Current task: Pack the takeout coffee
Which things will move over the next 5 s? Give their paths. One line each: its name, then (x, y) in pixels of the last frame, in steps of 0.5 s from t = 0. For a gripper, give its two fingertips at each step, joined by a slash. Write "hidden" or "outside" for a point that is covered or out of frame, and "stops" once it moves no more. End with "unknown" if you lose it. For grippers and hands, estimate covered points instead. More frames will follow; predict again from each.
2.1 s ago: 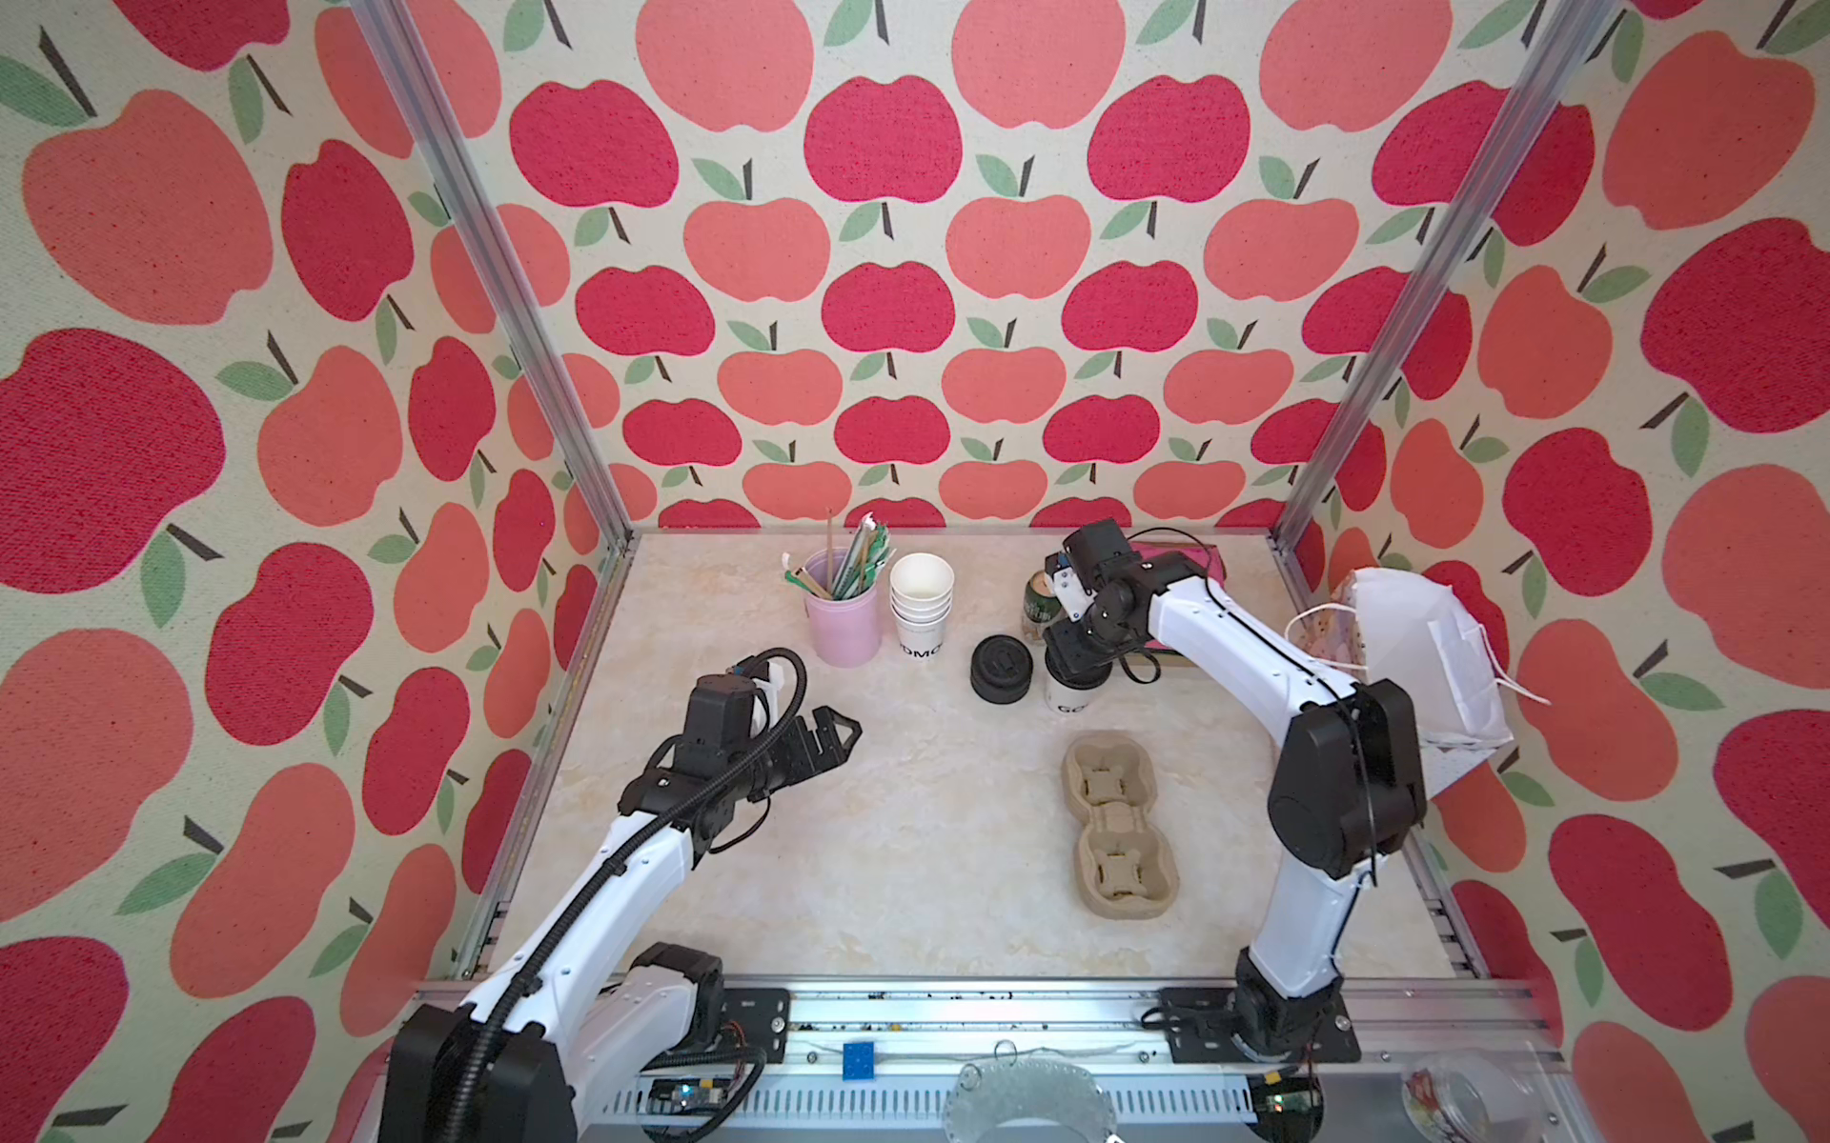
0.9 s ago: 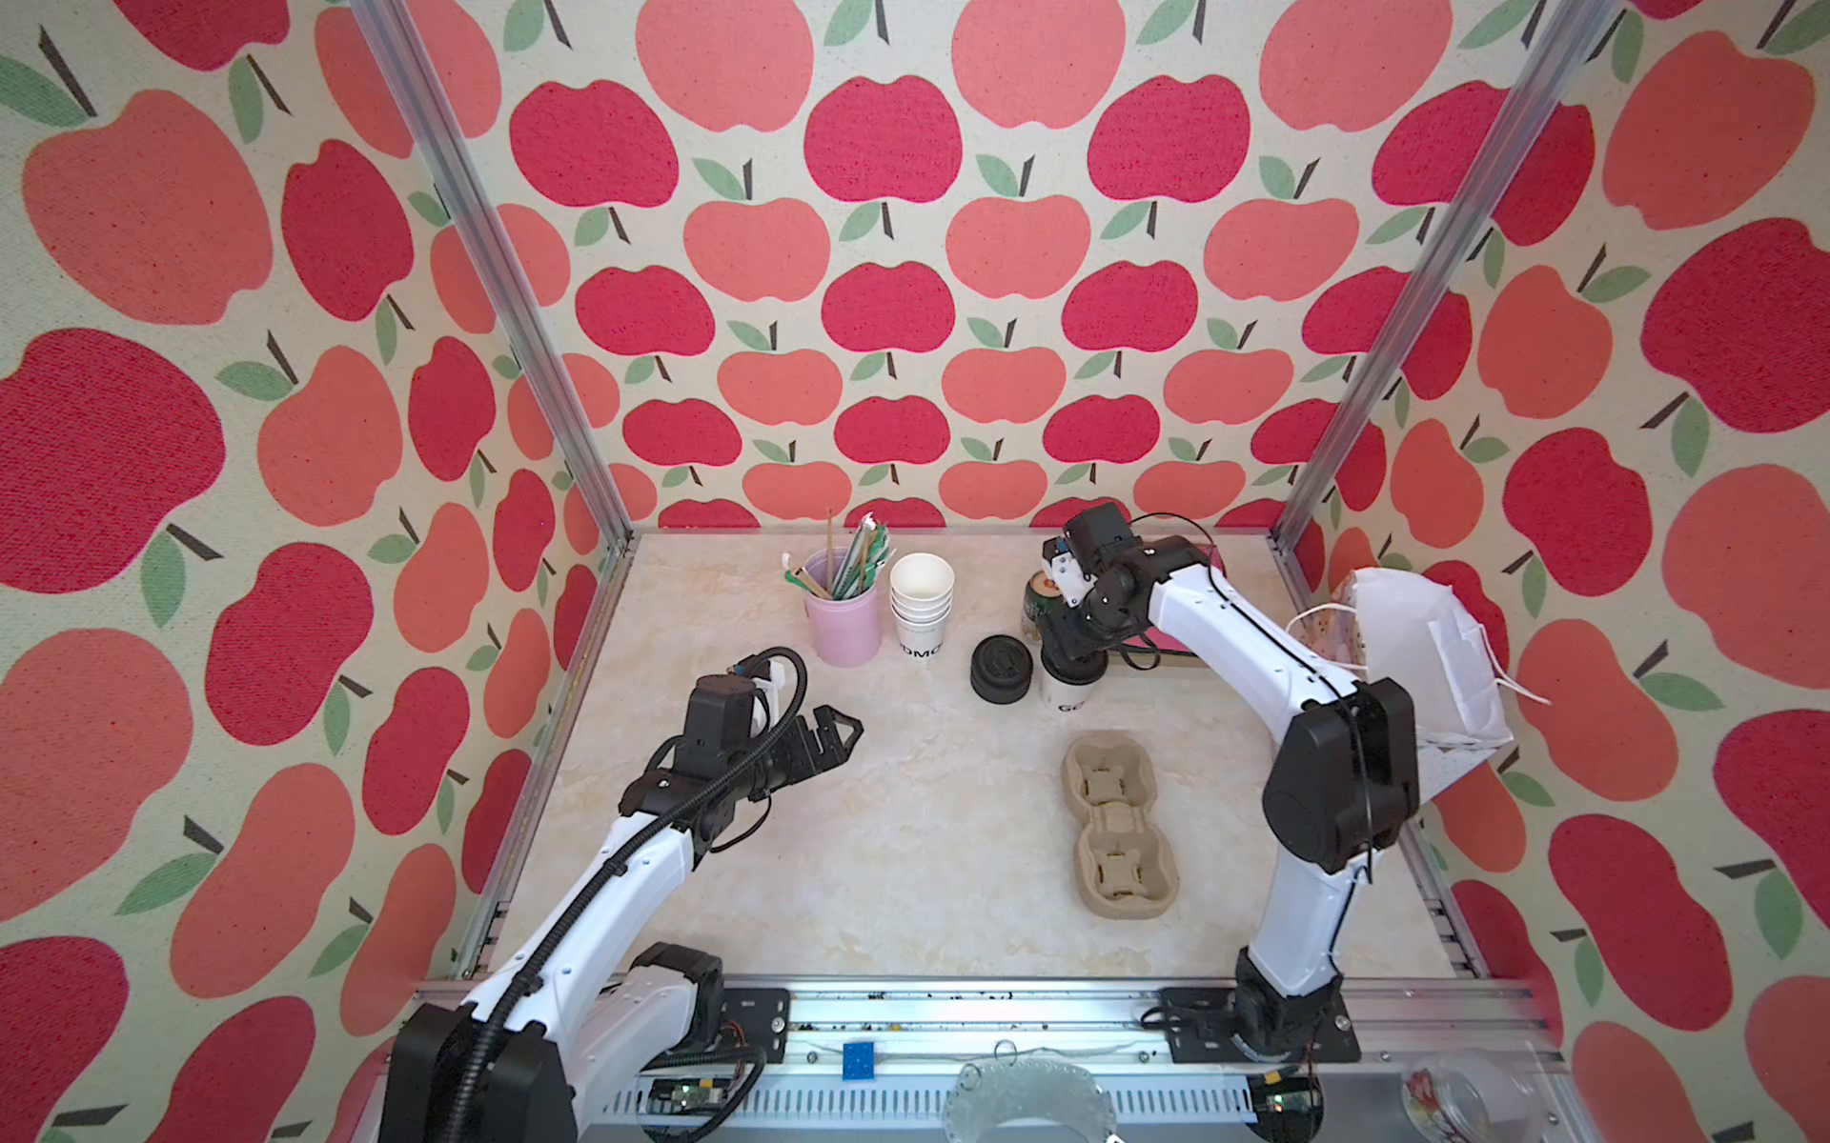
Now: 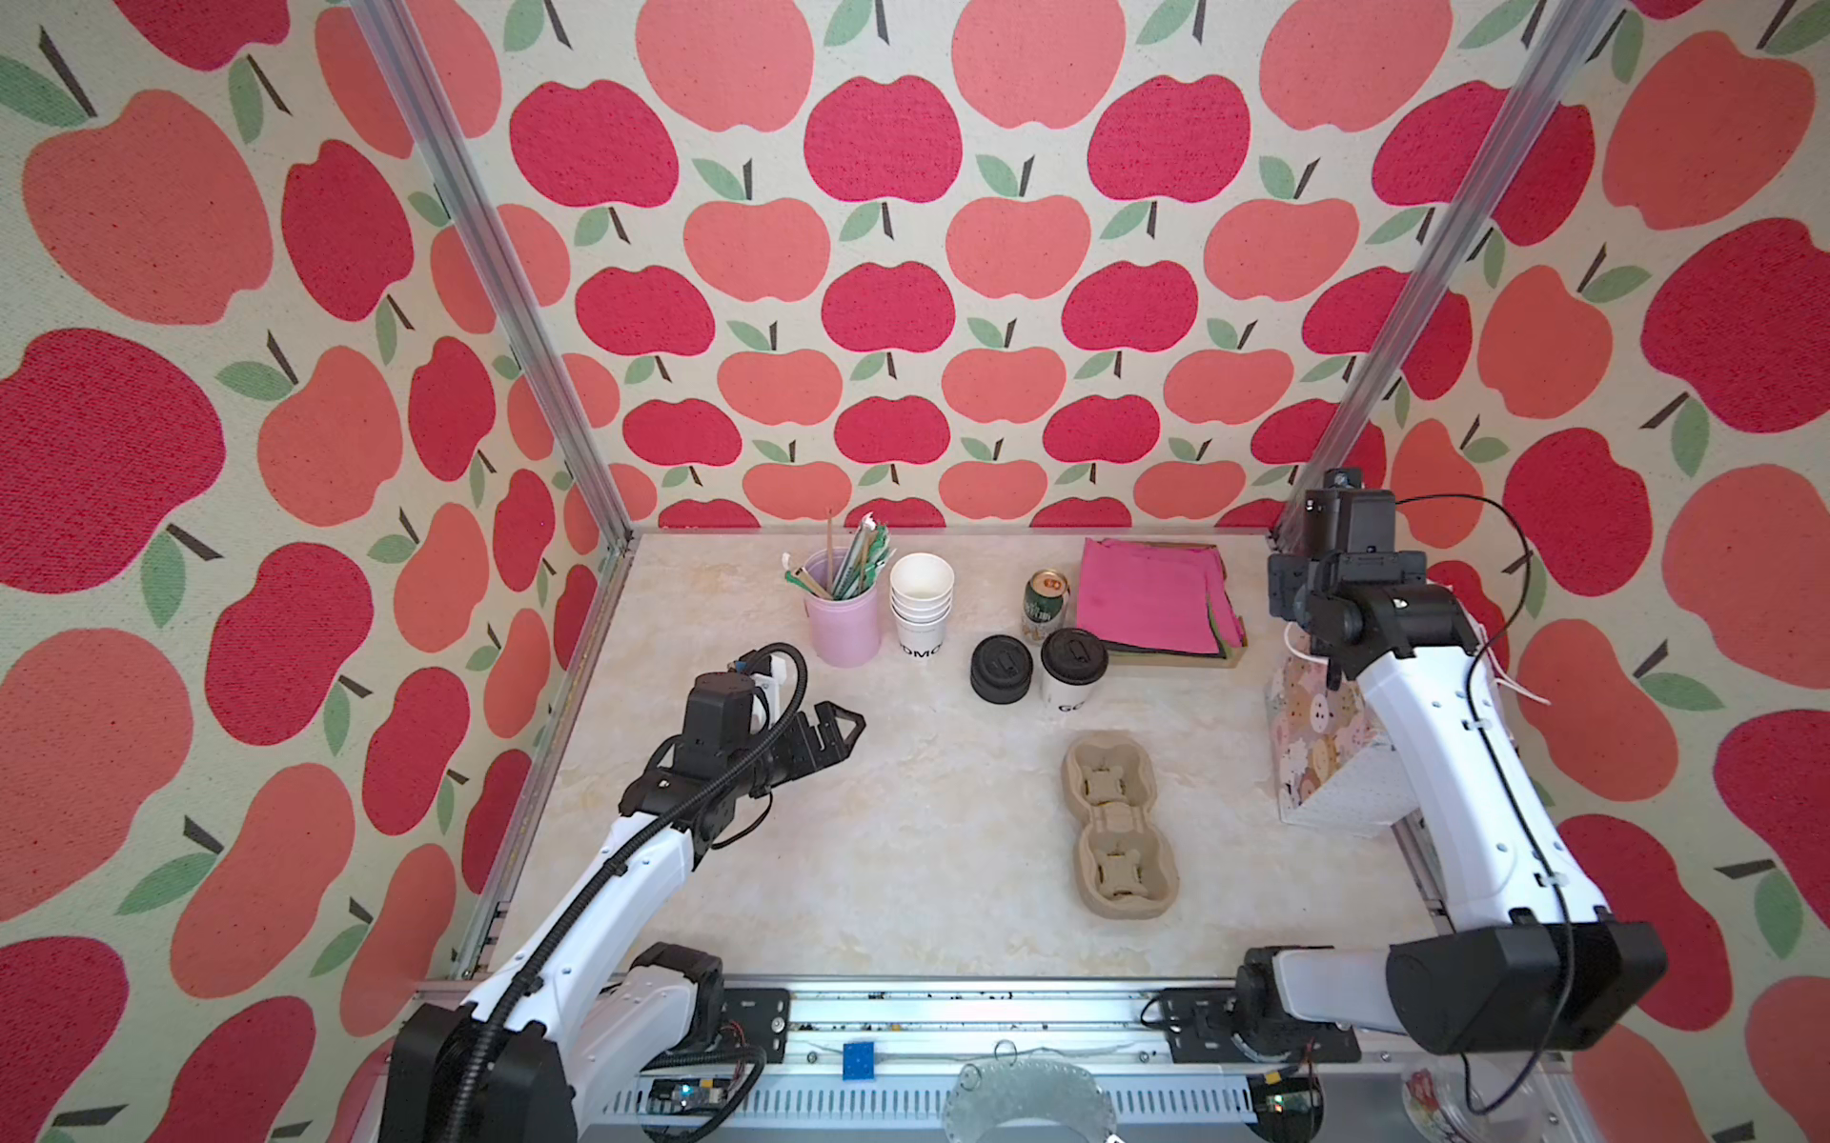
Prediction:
patterned paper gift bag: (1384, 703) (1384, 703) (1373, 701) (1348, 668) (1297, 569) (1136, 553) (1033, 626) (951, 716) (911, 757) stops
left gripper: (864, 720)/(849, 752) (864, 723)/(849, 754) (864, 727)/(849, 758) (864, 729)/(849, 760) (861, 726)/(847, 760) (861, 724)/(844, 758) (839, 715)/(825, 754) (812, 704)/(801, 750) (801, 695)/(793, 745) (816, 683)/(799, 730) (831, 671)/(805, 714)
right gripper: (1272, 574)/(1281, 617) (1318, 594)/(1330, 629) (1300, 603)/(1310, 630) (1272, 586)/(1281, 611) (1213, 540)/(1224, 568) (1077, 557)/(1096, 585) (974, 614)/(996, 640) (883, 677)/(908, 701) (844, 705)/(885, 741) (920, 688)/(951, 729) (996, 671)/(1017, 717)

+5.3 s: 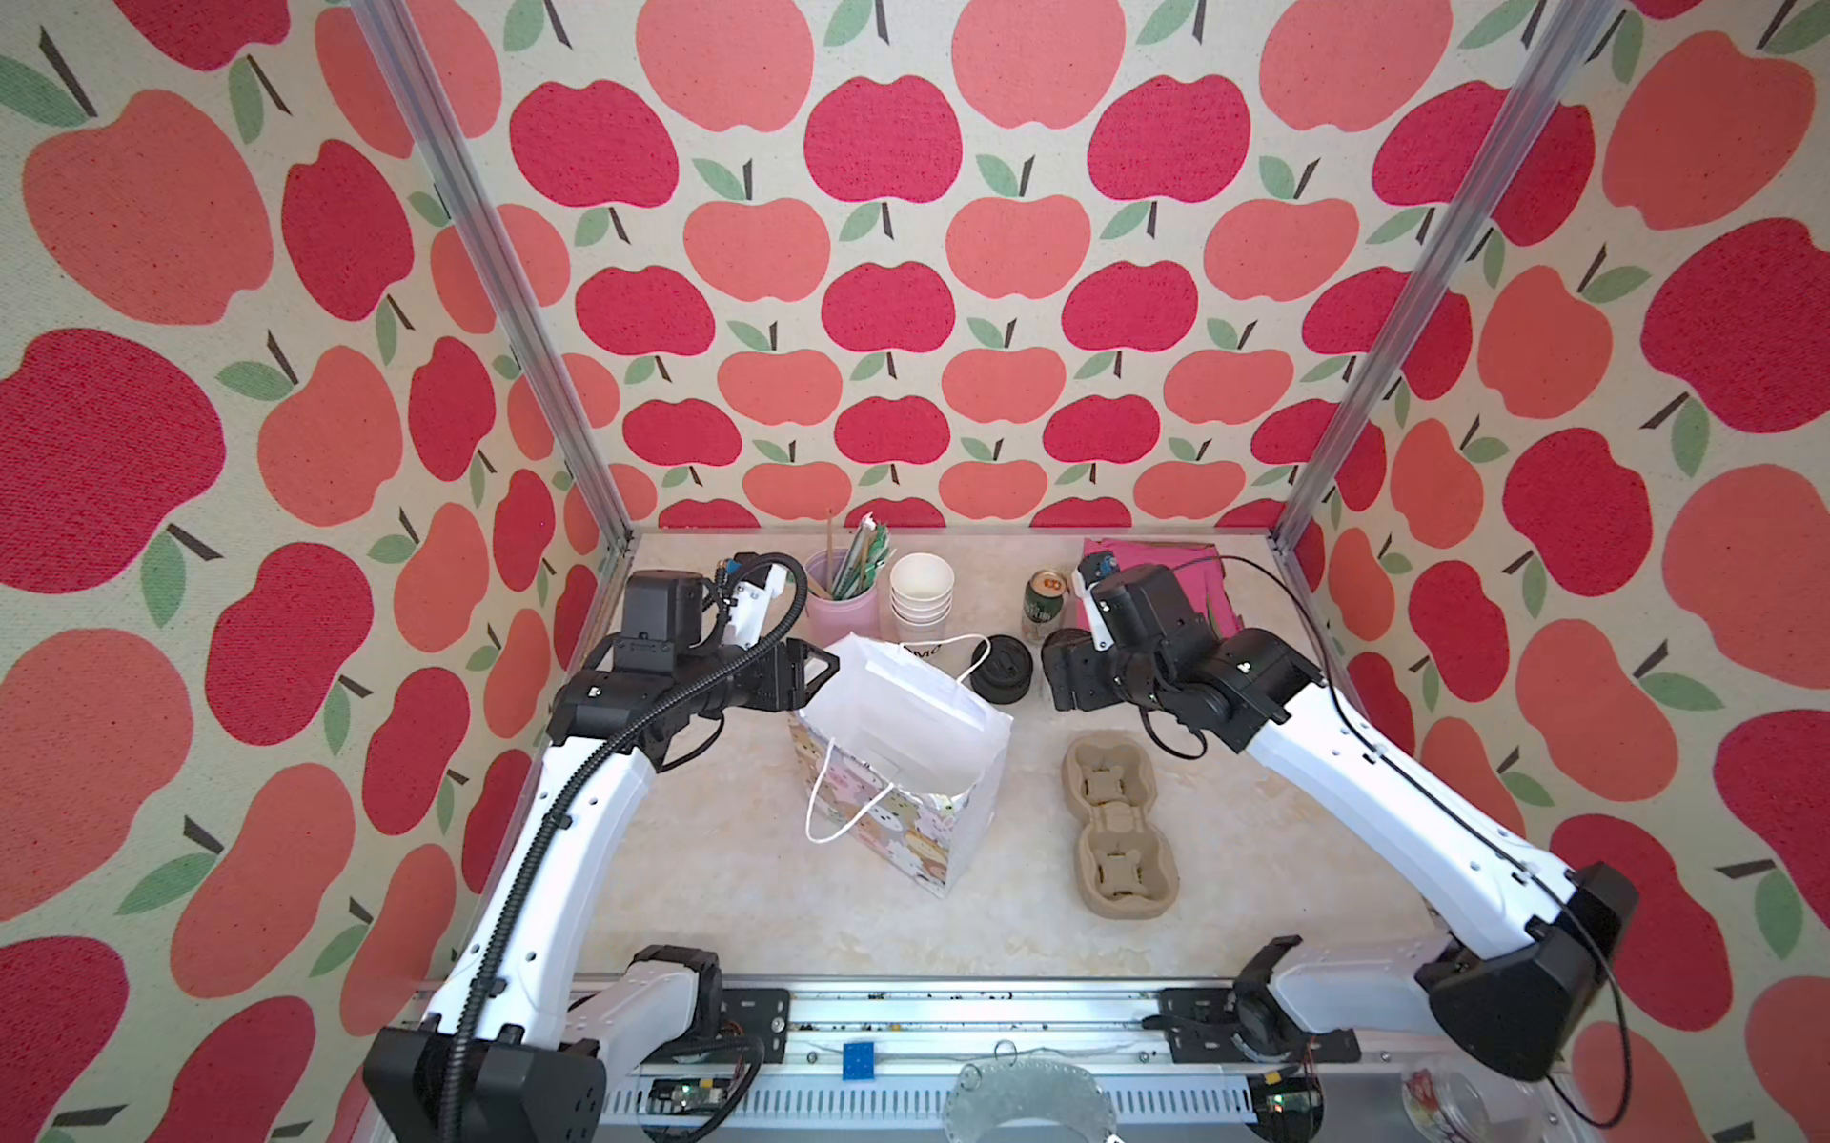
brown pulp cup carrier: (1118, 820) (1118, 820) (1118, 820) (1118, 820) (1118, 820) (1118, 820) (1119, 817) (1122, 807) (1125, 765) (1102, 679) (1019, 626)
left gripper: (841, 663)/(809, 703) (833, 664)/(811, 693) (827, 657)/(816, 672) (829, 654)/(821, 666) stops
right gripper: (1047, 660)/(1061, 709) (1070, 716)/(1079, 757) (1083, 756)/(1091, 801) (1090, 772)/(1098, 814) (1099, 779)/(1105, 816) (1101, 792)/(1107, 819) (1102, 795)/(1108, 817) (1105, 785)/(1111, 808) (1109, 749)/(1116, 771) (1089, 678)/(1101, 697) (1008, 634)/(1022, 650)

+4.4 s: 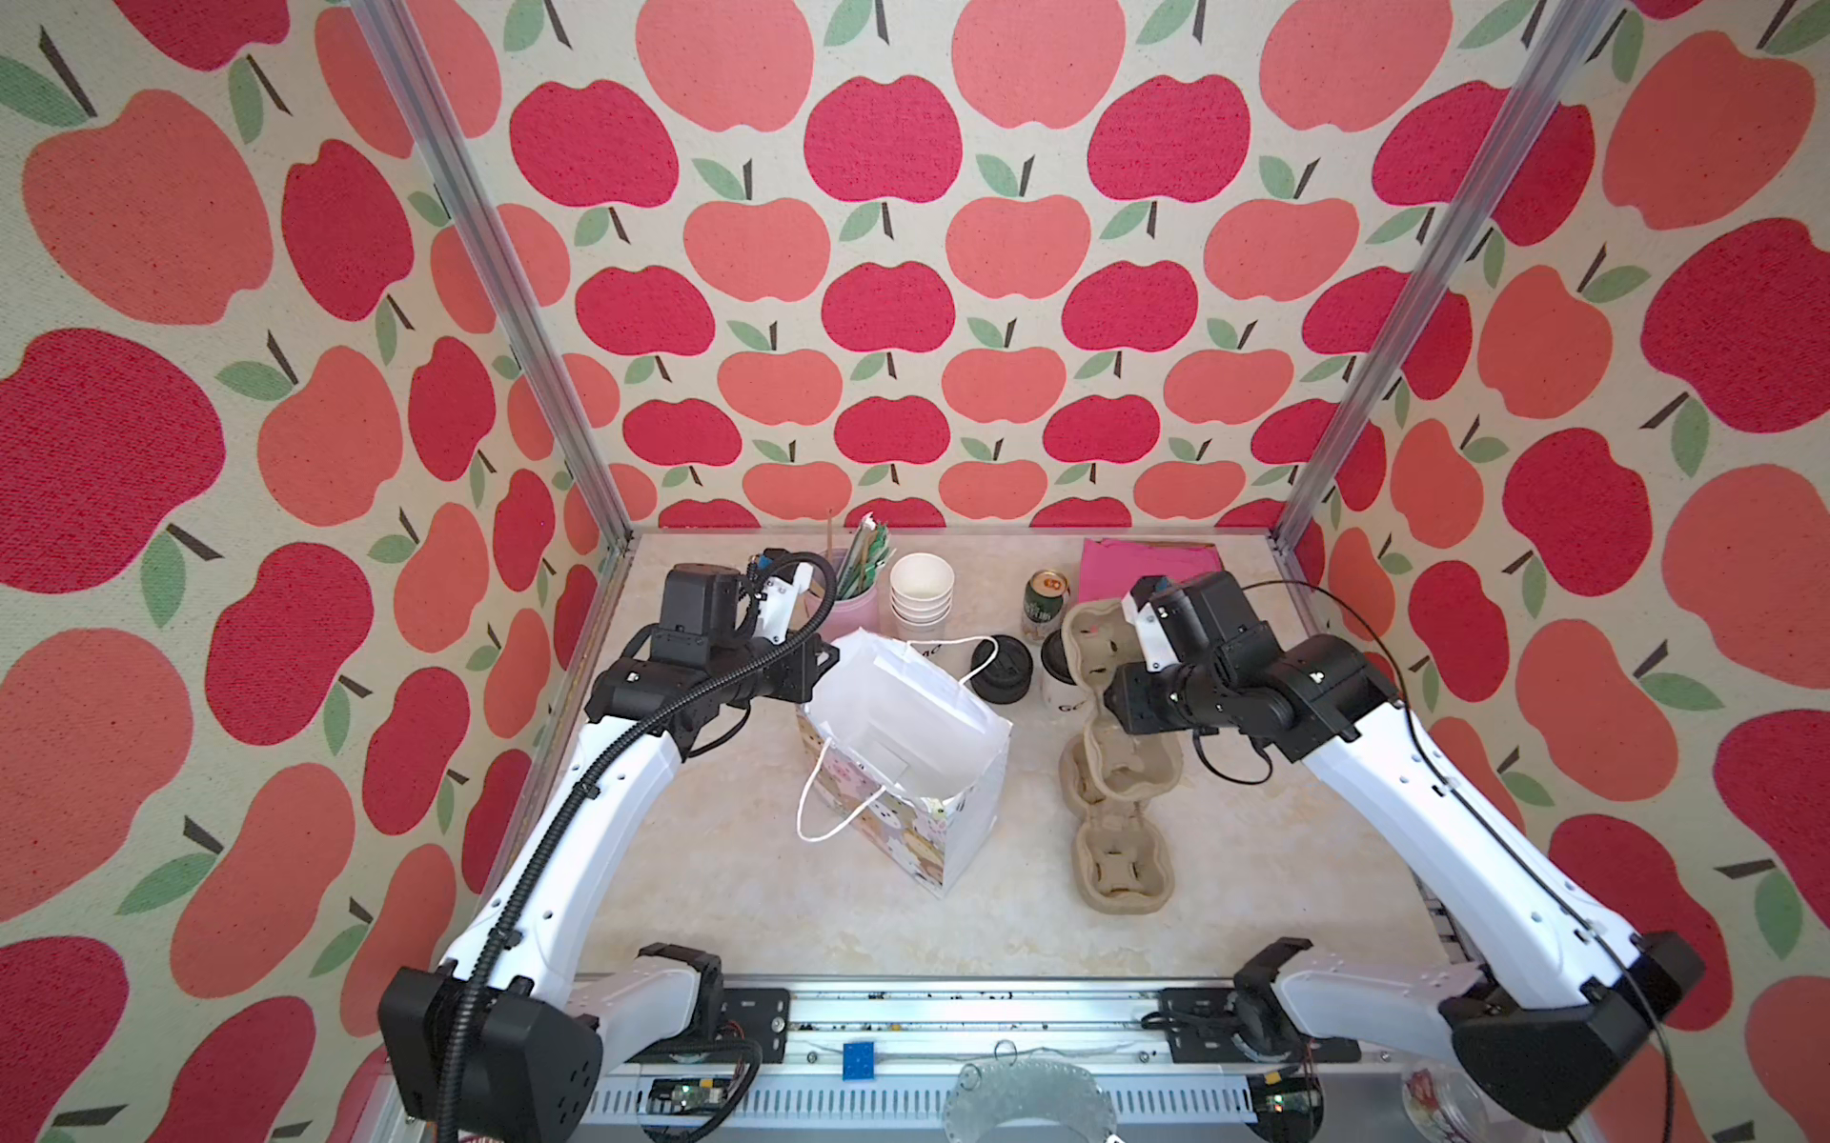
brown pulp cup carrier: (1121, 700) (1052, 623) (926, 634) (902, 640) (909, 677) (912, 699) (912, 717) (912, 725) (912, 733) (912, 741) (912, 750)
right gripper: (1107, 694)/(1118, 714) (1041, 632)/(1055, 649) (918, 640)/(932, 654) (891, 645)/(905, 660) (892, 675)/(906, 689) (902, 705)/(916, 720) (908, 723)/(922, 737) (900, 730)/(914, 745) (891, 738)/(906, 752) stops

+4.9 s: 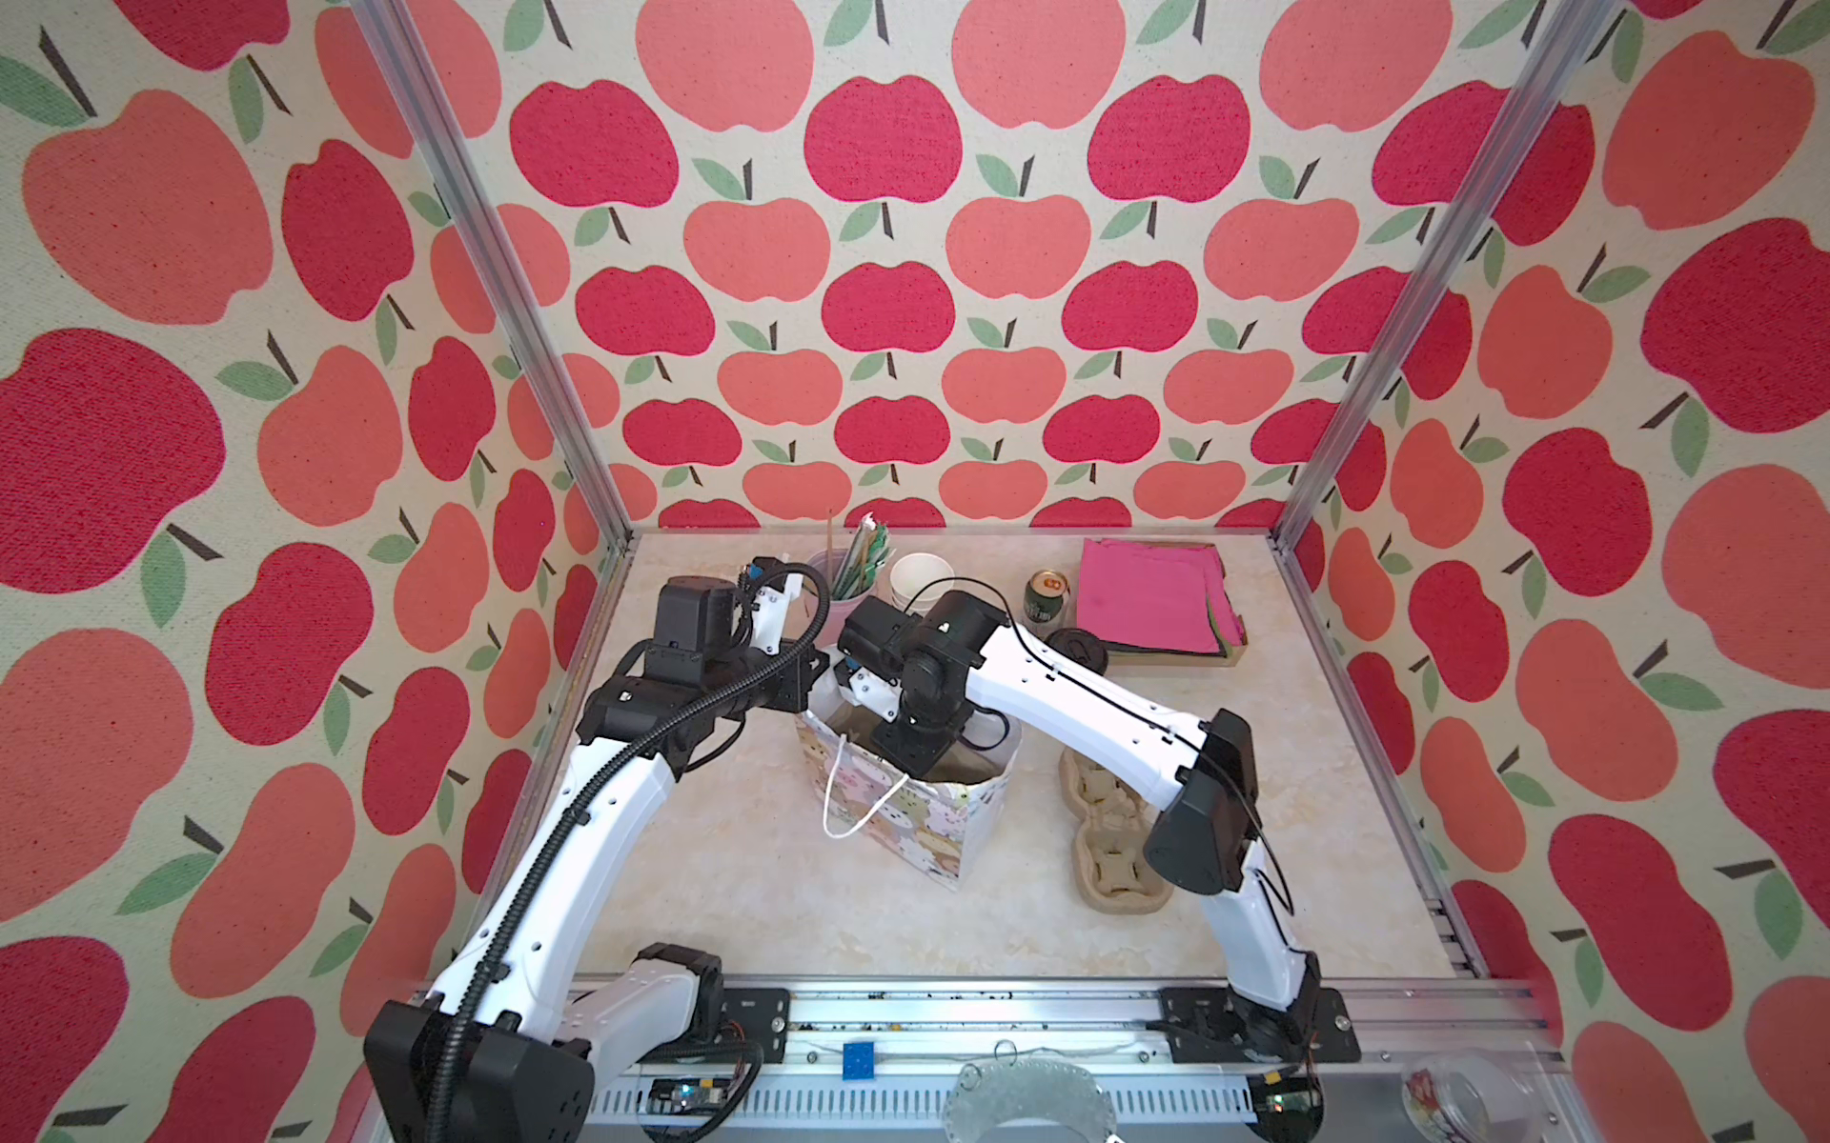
brown pulp cup carrier: (912, 749) (912, 759) (912, 766) hidden hidden hidden hidden hidden hidden (901, 783) (901, 785)
right gripper: (884, 749)/(898, 763) (884, 759)/(898, 773) (887, 767)/(901, 782) (890, 772)/(904, 786) (892, 776)/(906, 790) (892, 780)/(906, 794) (890, 782)/(909, 797) (883, 776)/(914, 796) (867, 759)/(902, 784) (843, 736)/(883, 765) (838, 719)/(878, 756)

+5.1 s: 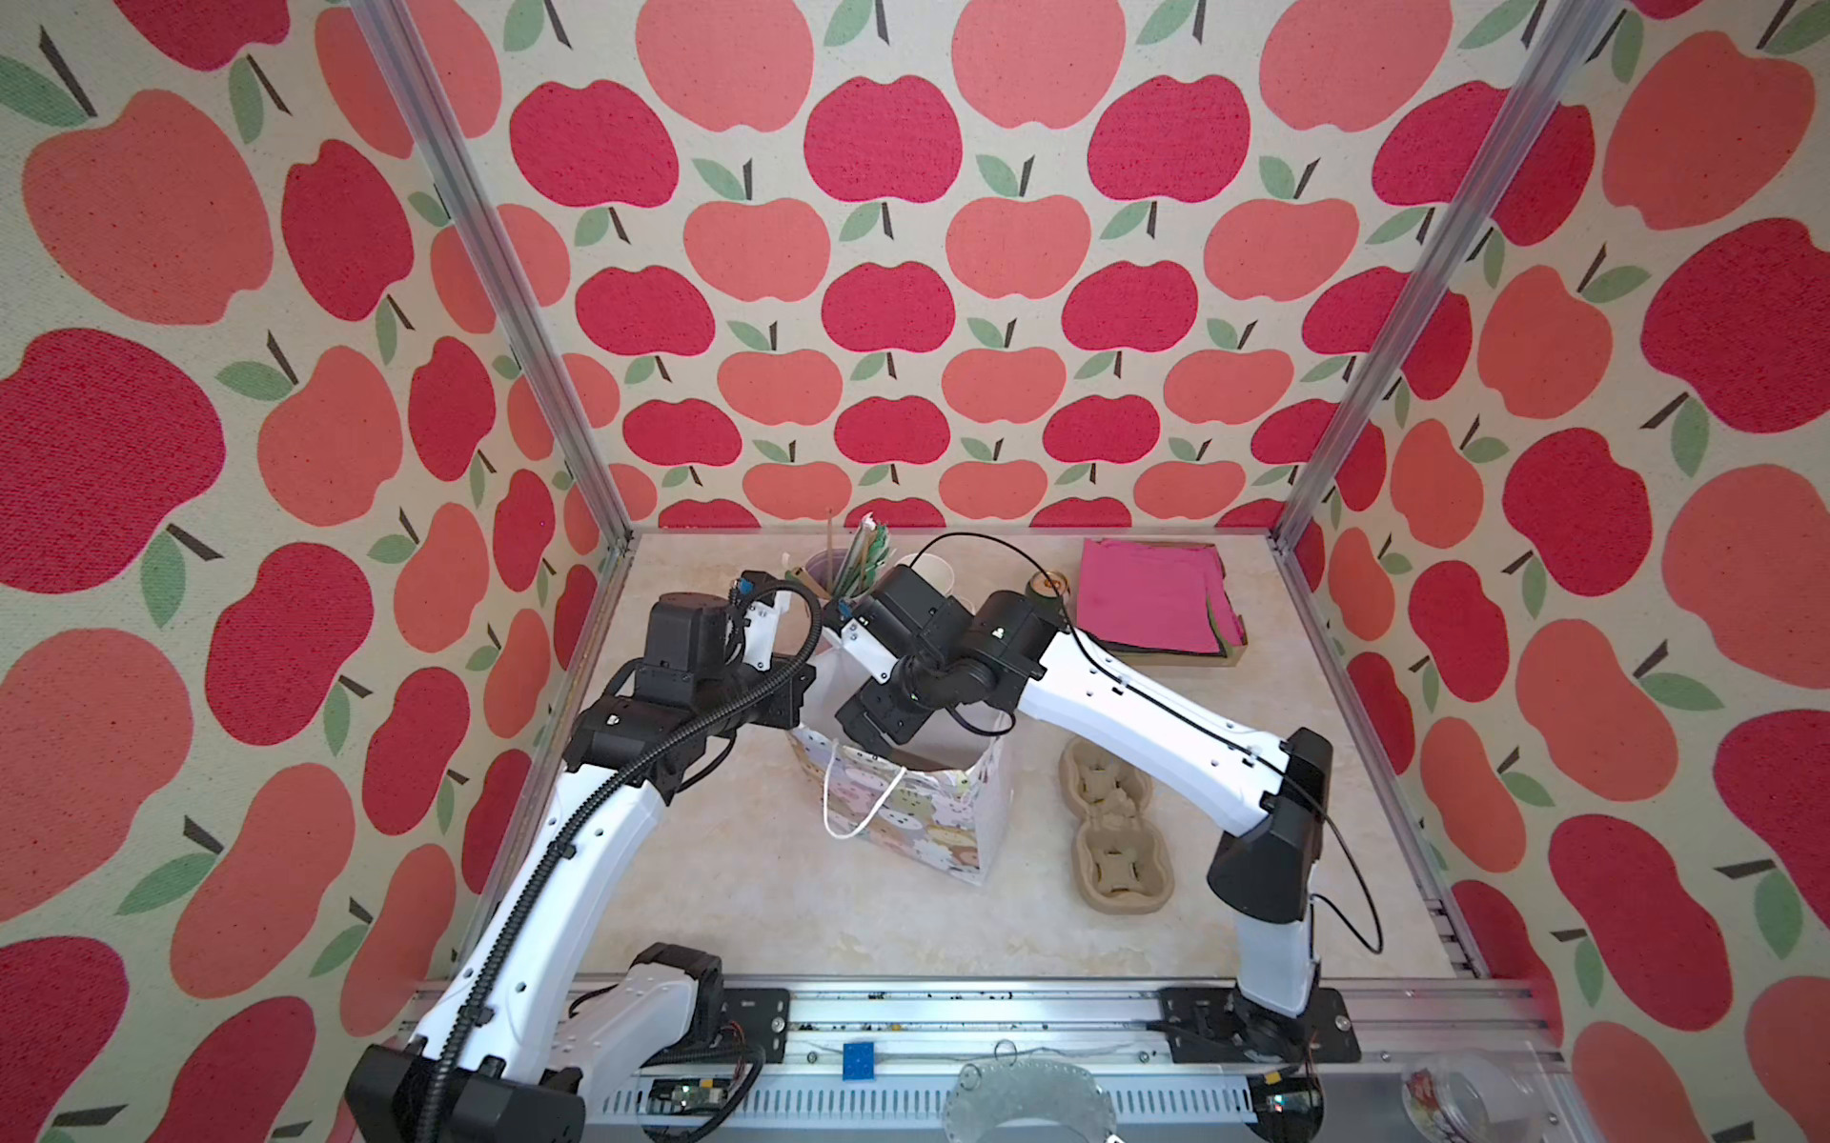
right gripper: (838, 717)/(878, 754) (866, 657)/(912, 709) (977, 591)/(1007, 644) (1035, 602)/(1063, 647) (1047, 617)/(1085, 652) (1040, 624)/(1090, 655) (1038, 628)/(1094, 659) (1037, 636)/(1099, 664) stops

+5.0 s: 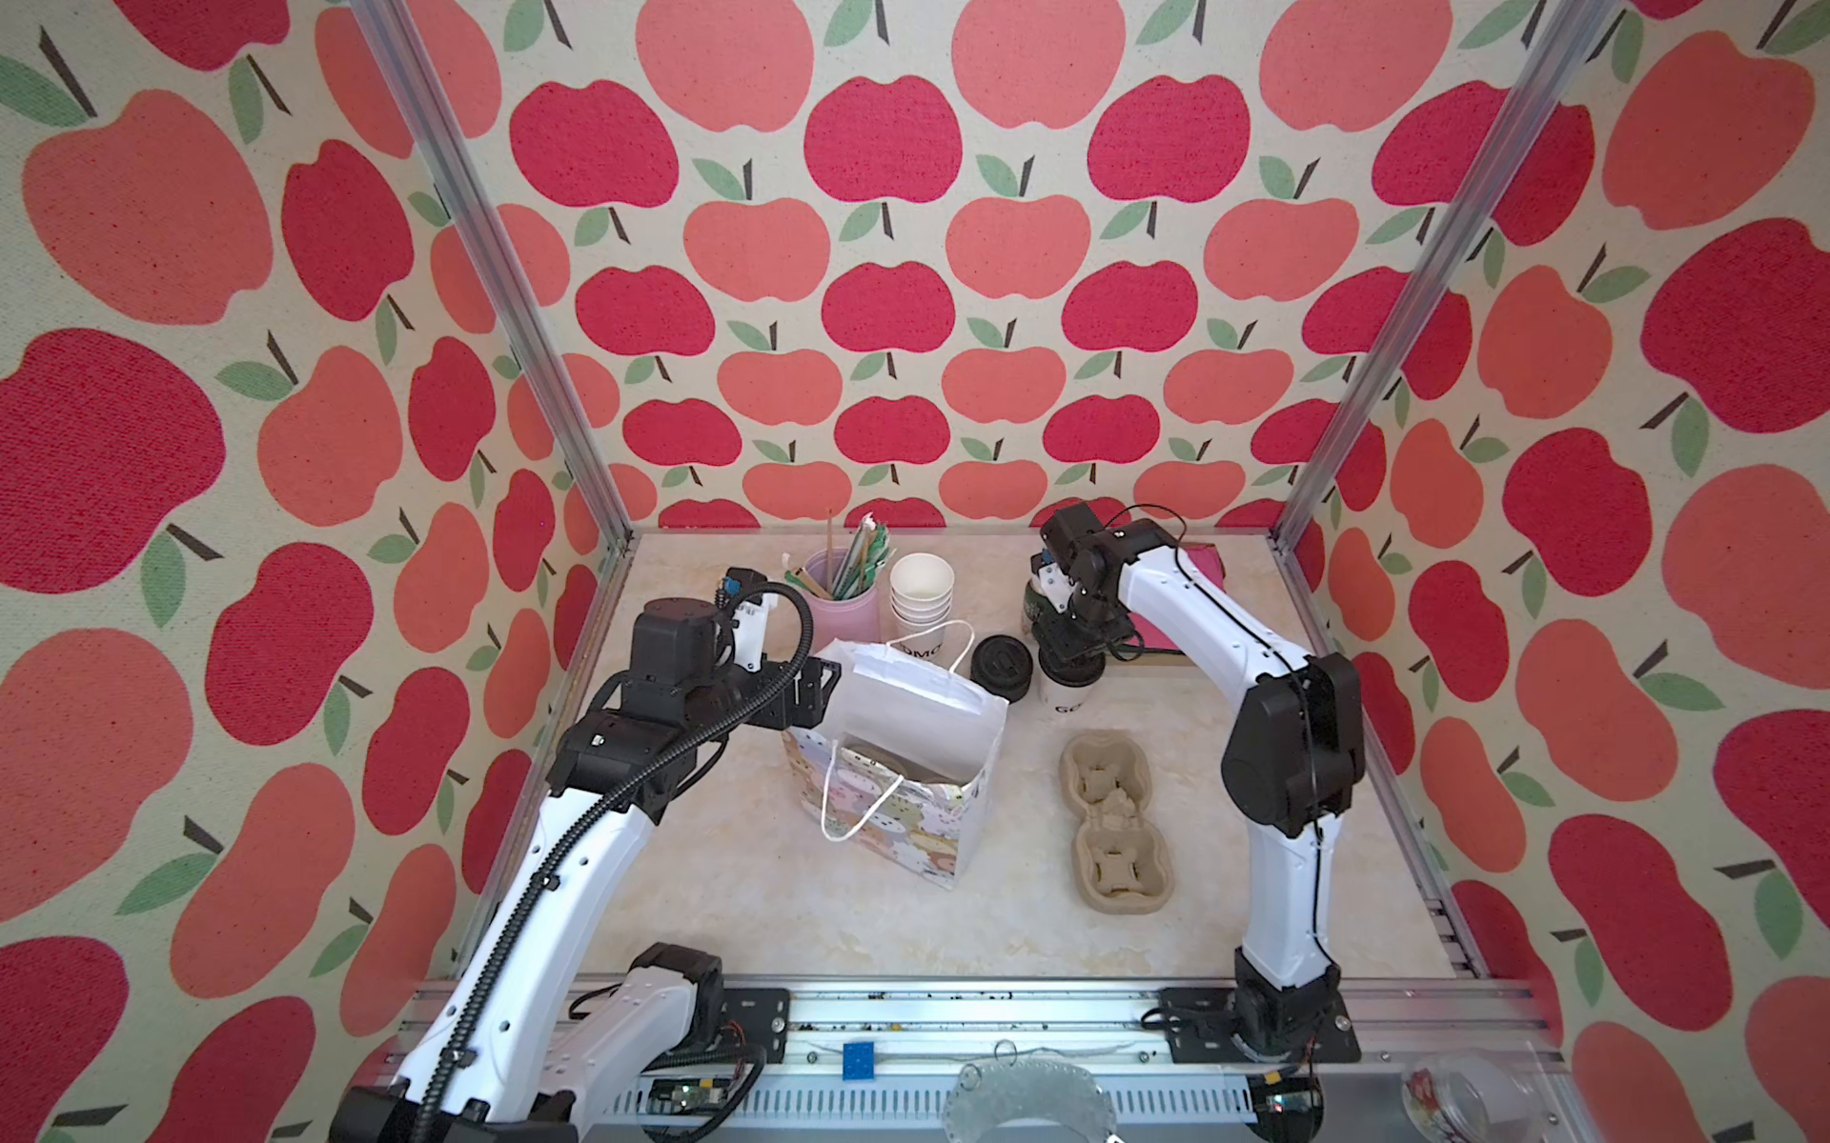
white coffee cup with black lid: (1069, 672) (1080, 655) (1068, 619) (1049, 600) (1016, 605) (978, 616) (940, 641) (914, 691) (914, 728) (920, 751) (926, 760)
left gripper: (841, 666)/(818, 720) (838, 666)/(815, 720) (824, 664)/(804, 716) (812, 665)/(794, 710) (807, 666)/(792, 703) stops
right gripper: (1038, 652)/(1098, 674) (1049, 633)/(1109, 661) (1036, 596)/(1094, 633) (1022, 580)/(1077, 622) (994, 583)/(1046, 632) (962, 592)/(1010, 649) (927, 615)/(975, 677) (895, 666)/(948, 721) (884, 708)/(941, 752) (888, 738)/(942, 776) (894, 747)/(947, 782)

